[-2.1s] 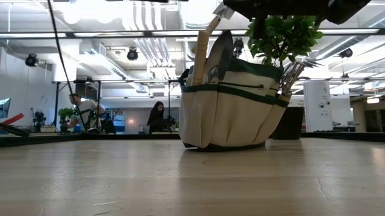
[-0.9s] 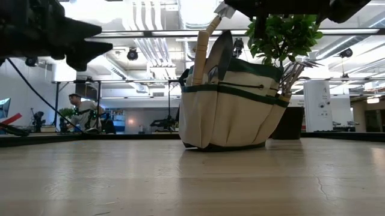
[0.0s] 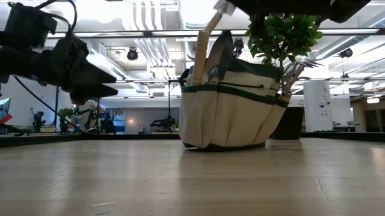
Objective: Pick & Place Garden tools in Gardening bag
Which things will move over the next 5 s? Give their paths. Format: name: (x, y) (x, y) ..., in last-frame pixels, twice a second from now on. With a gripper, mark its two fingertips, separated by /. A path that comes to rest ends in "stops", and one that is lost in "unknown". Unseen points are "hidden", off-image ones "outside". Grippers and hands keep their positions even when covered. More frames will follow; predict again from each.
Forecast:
wide trowel with wooden handle: (222, 11) (233, 4) (240, 17) (247, 30) (254, 44) (256, 49) (251, 58) (242, 71) (239, 79) (239, 82) (240, 85)
robot's left gripper: (119, 83)/(117, 69) (118, 87)/(116, 76) stops
robot's right gripper: outside outside outside outside (255, 1)/(255, 1) (258, 8)/(258, 8) (247, 24)/(247, 24) (232, 44)/(232, 45) (228, 55)/(228, 55) (228, 55)/(228, 55) (229, 60)/(228, 61)

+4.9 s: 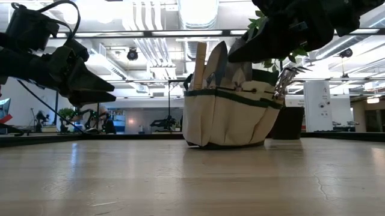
robot's right gripper: (229, 61)/(228, 61) (230, 43)/(226, 46) outside (272, 2)/(271, 3) (302, 10)/(302, 10) (308, 16)/(308, 16) (309, 27)/(309, 27) (303, 66)/(303, 66) (303, 72)/(303, 72) stops

